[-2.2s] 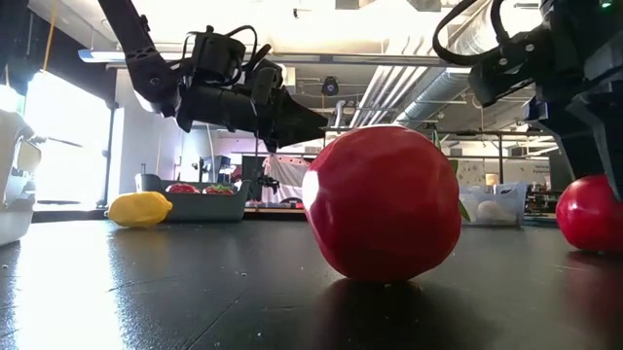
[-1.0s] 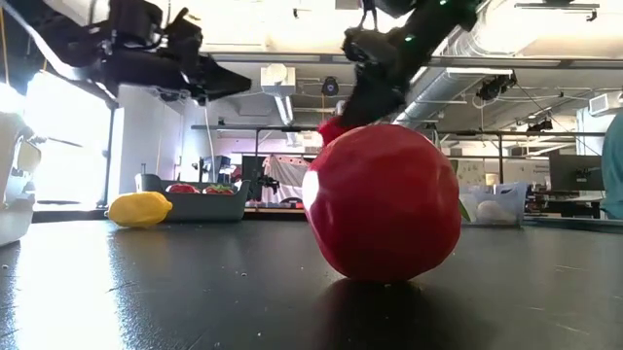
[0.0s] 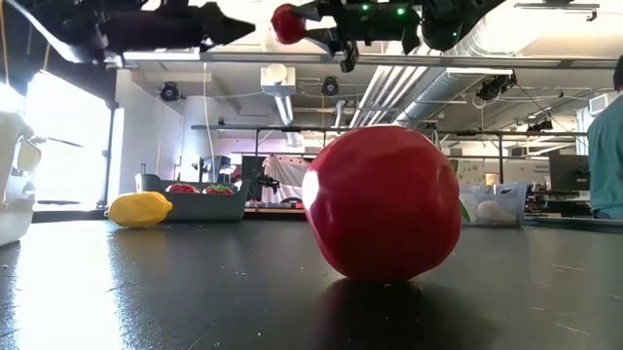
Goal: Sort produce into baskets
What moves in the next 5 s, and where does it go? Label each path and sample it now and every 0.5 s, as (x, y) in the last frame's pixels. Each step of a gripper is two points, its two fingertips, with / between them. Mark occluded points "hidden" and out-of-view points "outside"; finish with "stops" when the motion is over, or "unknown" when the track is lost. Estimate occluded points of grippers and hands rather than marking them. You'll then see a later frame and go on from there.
red tomato: (288, 24) (288, 22) (288, 23) (288, 30) (288, 35) (265, 77) (217, 133) (214, 168) (217, 183) (218, 185) (220, 188)
left gripper: (253, 29)/(255, 26) (276, 21)/(275, 22) (295, 17)/(290, 22) (296, 29)/(291, 30) (297, 34)/(291, 35) (272, 73)/(269, 70) (223, 128)/(218, 127) (220, 163)/(214, 161) (223, 174)/(217, 172) (227, 166)/(226, 163) (231, 159)/(235, 155)
right gripper: (291, 11)/(301, 34) (291, 8)/(302, 32) (290, 8)/(302, 33) (288, 17)/(302, 42) (286, 21)/(302, 48) (320, 37)/(332, 49) (328, 53)/(332, 57) (329, 55)/(332, 59) (330, 58)/(333, 61) (331, 63)/(333, 66) (331, 67)/(334, 71)

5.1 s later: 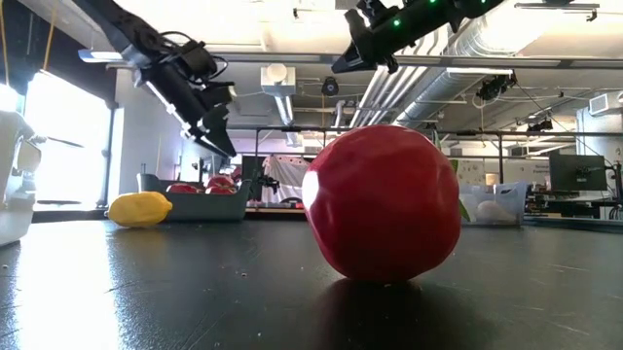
left gripper: (232, 157)/(237, 154) (222, 175)/(226, 172) (229, 157)/(232, 153) (242, 120)/(245, 115) (249, 102)/(252, 98) (249, 104)/(252, 98) (245, 110)/(248, 104) stops
right gripper: (331, 68)/(334, 72) (329, 66)/(332, 70) (332, 76)/(336, 80) (358, 90)/(369, 101) (383, 132)/(413, 147) (389, 174)/(430, 187) (381, 183)/(413, 193) (382, 197)/(405, 202) (374, 197)/(398, 203) (367, 199)/(392, 206) (362, 204)/(383, 210)

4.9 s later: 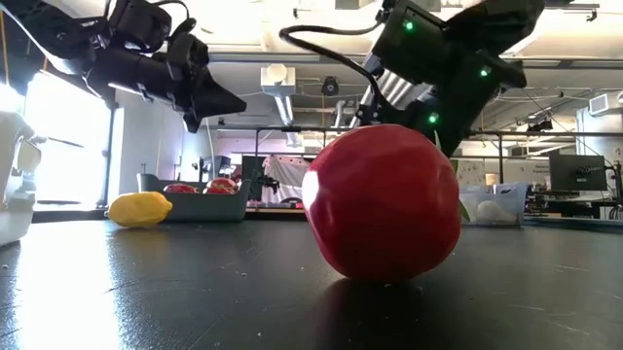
yellow lemon: hidden hidden hidden hidden (325, 212) (325, 212) (327, 212) (290, 180) (179, 95) (86, 25) hidden
left gripper: (244, 111)/(247, 105) (240, 120)/(242, 108) (238, 132)/(242, 117) (239, 133)/(242, 118) (239, 131)/(242, 117) (239, 133)/(242, 118) (238, 133)/(241, 119) (236, 117)/(238, 103) (231, 105)/(234, 93) stops
right gripper: (365, 207)/(386, 213) (348, 188)/(374, 198) (335, 191)/(364, 202) (330, 201)/(356, 210) (329, 206)/(350, 211) (327, 193)/(345, 199) (328, 203)/(338, 206) (290, 169)/(302, 173) (177, 77)/(197, 89) (41, 19)/(55, 36) (0, 57)/(0, 72)

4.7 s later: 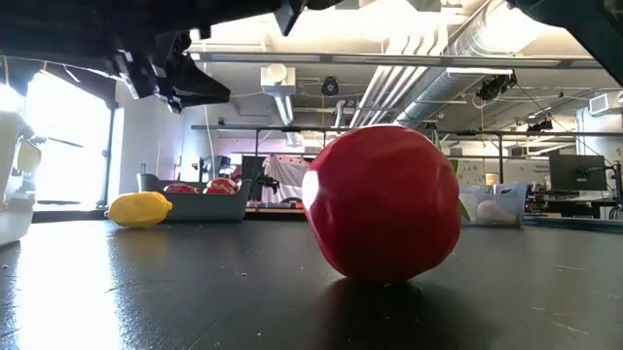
left gripper: (228, 102)/(231, 90) (228, 102)/(231, 91) (227, 105)/(230, 93) (227, 104)/(230, 92) (233, 119)/(236, 109) (237, 118)/(240, 108) (240, 118)/(243, 107) (239, 120)/(242, 109) (238, 123)/(241, 113) (236, 128)/(238, 120) (236, 128)/(238, 119)
right gripper: (0, 34)/(0, 49) (0, 73)/(0, 87) (83, 39)/(97, 48) (259, 122)/(271, 125) (336, 172)/(352, 178) (361, 194)/(376, 198) (380, 202)/(394, 204) (387, 166)/(400, 170) (436, 183)/(453, 186) (429, 151)/(454, 163) (402, 80)/(403, 116)

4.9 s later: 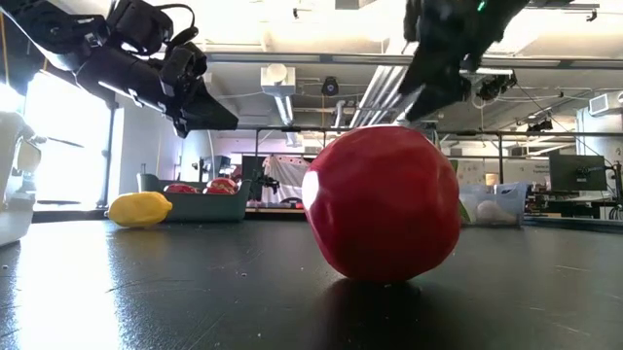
red tomato: (382, 203) (382, 203) (382, 203) (353, 204) (306, 197) (256, 162) (216, 140) (191, 147) (188, 168) (184, 188) (183, 193)
left gripper: (236, 128)/(238, 120) (236, 128)/(238, 119) (236, 129)/(238, 116) (235, 132)/(238, 118) (235, 133)/(237, 119) (228, 109)/(231, 98) (203, 69)/(206, 61) (182, 44)/(184, 38) (178, 43)/(180, 37) (174, 41)/(176, 36) (173, 47)/(176, 41)
right gripper: (399, 92)/(408, 120) (414, 29)/(385, 103) (414, 86)/(349, 136) (392, 158)/(343, 167) (334, 183)/(306, 176) (265, 154)/(263, 153) (217, 135)/(225, 139) (191, 138)/(199, 141) (188, 149)/(196, 149) (184, 160)/(194, 157) (181, 152)/(191, 150)

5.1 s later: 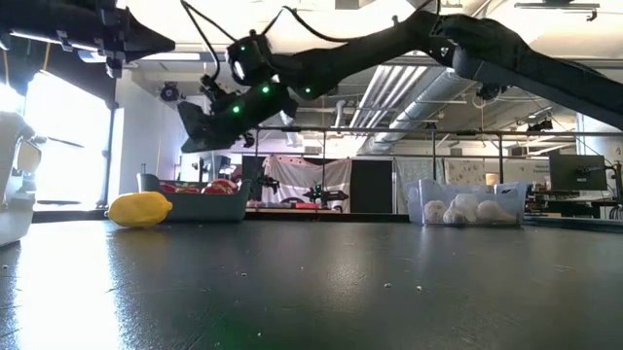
yellow lemon: (138, 209) (138, 209) (138, 209) (138, 209) (138, 209) (135, 185) (128, 123) (35, 45) hidden hidden hidden
left gripper: (173, 49)/(176, 43) (174, 67)/(177, 61) (186, 109)/(191, 102) (172, 152)/(177, 146) (160, 190)/(165, 183) (151, 182)/(155, 176) (138, 121)/(143, 115) (33, 39)/(46, 39) outside outside outside
right gripper: (181, 150)/(191, 148) (204, 161)/(214, 159) (298, 145)/(305, 147) (322, 152)/(327, 154) (336, 156)/(340, 159) (336, 157)/(340, 161) (337, 160)/(341, 163) (338, 160)/(342, 164) (339, 164)/(343, 168) stops

